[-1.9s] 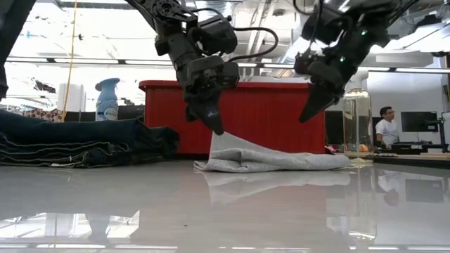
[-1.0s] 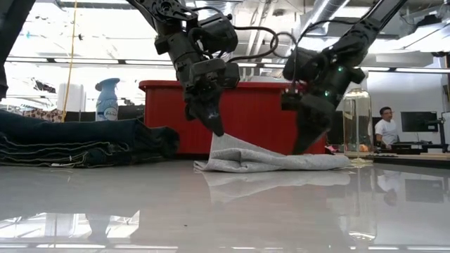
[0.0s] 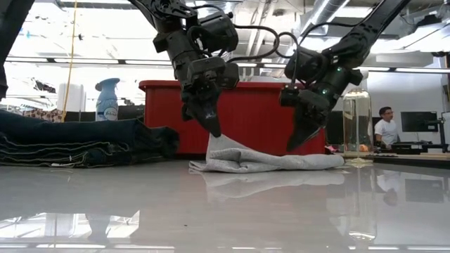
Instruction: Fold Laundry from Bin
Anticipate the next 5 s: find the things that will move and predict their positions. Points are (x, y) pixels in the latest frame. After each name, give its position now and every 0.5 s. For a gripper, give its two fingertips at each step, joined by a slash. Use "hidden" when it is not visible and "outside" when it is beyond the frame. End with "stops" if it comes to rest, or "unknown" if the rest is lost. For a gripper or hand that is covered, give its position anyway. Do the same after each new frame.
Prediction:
robot's left gripper: (219, 135)/(219, 135) (220, 135)/(220, 135) (218, 135)/(218, 135) (206, 142)/(206, 142) (201, 144)/(201, 144) (205, 143)/(205, 143) (196, 145)/(200, 144) (247, 124)/(254, 119) (247, 166)/(252, 165) (249, 165)/(254, 163) (262, 113)/(266, 110)
robot's right gripper: (287, 149)/(287, 149) (286, 152)/(286, 152) (288, 161)/(288, 161) (291, 162)/(291, 162) (291, 163)/(291, 163) (291, 163)/(291, 163) (291, 163)/(291, 163) (291, 163)/(291, 163) (291, 163)/(291, 163) (284, 121)/(285, 122) (309, 90)/(305, 92)

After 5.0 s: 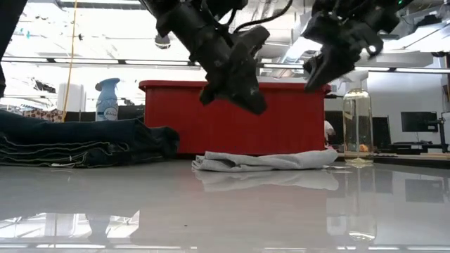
light gray cloth: (265, 161) (265, 161) (265, 161) (265, 161) (265, 161) (265, 161) (263, 161) (267, 161) (269, 162) (286, 161) (289, 157)
robot's left gripper: (262, 113)/(266, 110) (268, 99)/(274, 95) (270, 89)/(275, 85) (280, 113)/(287, 108) (264, 130)/(271, 126) (251, 152)/(257, 148) (251, 154)/(257, 151) (266, 169)/(273, 165) (263, 144)/(264, 143) (256, 145)/(256, 145) (257, 144)/(257, 144)
robot's right gripper: (308, 87)/(303, 89) (313, 101)/(311, 107) (310, 125)/(322, 134) (311, 135)/(322, 143) (307, 166)/(318, 173) (298, 159)/(309, 166) (304, 176)/(311, 180) (313, 180)/(313, 180) (318, 178)/(318, 178) (320, 167)/(320, 167) (321, 155)/(322, 155)

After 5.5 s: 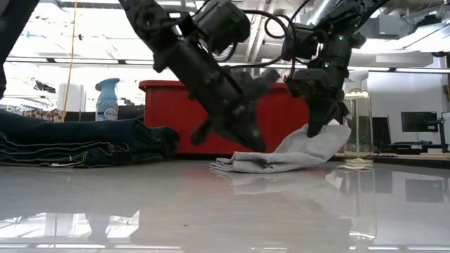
light gray cloth: (292, 152) (291, 148) (286, 145) (291, 145) (299, 140) (295, 142) (289, 142) (284, 142) (279, 141) (276, 141) (273, 141)
robot's left gripper: (267, 150)/(267, 150) (281, 160)/(281, 160) (280, 159)/(280, 159) (284, 151)/(284, 151) (301, 137)/(301, 137) (259, 157)/(259, 157) (267, 163)/(267, 163) (270, 161)/(270, 161) (255, 143)/(255, 143) (226, 161)/(226, 161) (243, 160)/(243, 160)
robot's right gripper: (311, 137)/(312, 138) (306, 127)/(306, 128) (297, 121)/(297, 122) (301, 123)/(301, 124) (301, 117)/(301, 117) (300, 119)/(301, 119) (294, 118)/(295, 118) (279, 120)/(279, 120) (273, 112)/(273, 113) stops

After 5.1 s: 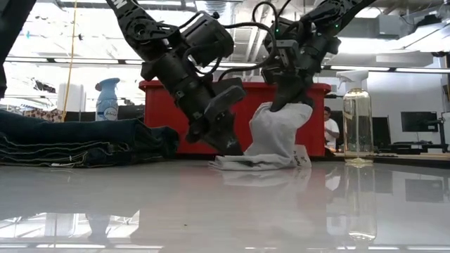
light gray cloth: (273, 141) (269, 148) (271, 149) (278, 147) (281, 144) (277, 148) (275, 154) stops
robot's left gripper: (244, 159)/(244, 159) (225, 147)/(225, 147) (230, 168)/(230, 168) (253, 170)/(253, 170) (259, 165)/(259, 165) (265, 158)/(265, 158) (264, 163)/(264, 163) (268, 164)/(268, 164) (254, 120)/(254, 120) (237, 155)/(237, 155) (247, 170)/(247, 170)
robot's right gripper: (273, 112)/(273, 113) (273, 125)/(273, 125) (277, 127)/(277, 127) (280, 125)/(281, 126) (274, 120)/(275, 122) (268, 115)/(271, 123) (285, 112)/(290, 122) (310, 139)/(310, 139) (307, 139)/(307, 139) (320, 151)/(320, 151) (303, 144)/(303, 144)

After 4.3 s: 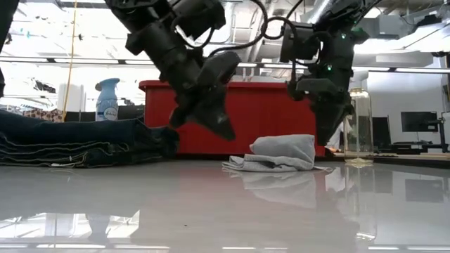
robot's left gripper: (233, 139)/(233, 139) (244, 171)/(244, 171) (253, 165)/(253, 165) (253, 164)/(253, 164) (253, 163)/(253, 163) (259, 156)/(259, 156) (259, 155)/(259, 155) (260, 154)/(260, 154) (264, 148)/(264, 148) stops
robot's right gripper: (321, 144)/(321, 145) (309, 148)/(310, 148) (292, 127)/(292, 127) (301, 134)/(303, 135) (296, 137)/(309, 146) (281, 126)/(289, 137) (288, 122)/(290, 131) (296, 129)/(294, 134) (303, 127)/(299, 129) (308, 129)/(302, 129) (286, 125)/(284, 125)

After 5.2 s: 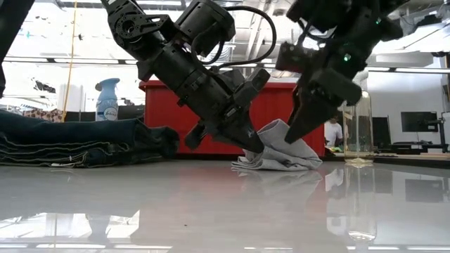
light gray cloth: (280, 150) (278, 148) (278, 146) (280, 146) (277, 147) (274, 149) (280, 151) (288, 152) (287, 156) stops
robot's left gripper: (263, 148)/(263, 148) (262, 148)/(262, 148) (259, 146)/(259, 146) (276, 166)/(276, 166) (277, 166)/(277, 166) (276, 170)/(276, 170) (283, 169)/(283, 169) (290, 163)/(290, 163) (291, 159)/(291, 159) (265, 99)/(265, 99) (275, 119)/(275, 119)
robot's right gripper: (287, 140)/(284, 137) (284, 141)/(283, 140) (280, 132)/(280, 132) (283, 132)/(283, 132) (276, 117)/(276, 117) (272, 136)/(272, 136) (284, 118)/(280, 119) (292, 118)/(292, 119) (292, 154)/(292, 154) (288, 163)/(288, 163) (294, 119)/(294, 120)

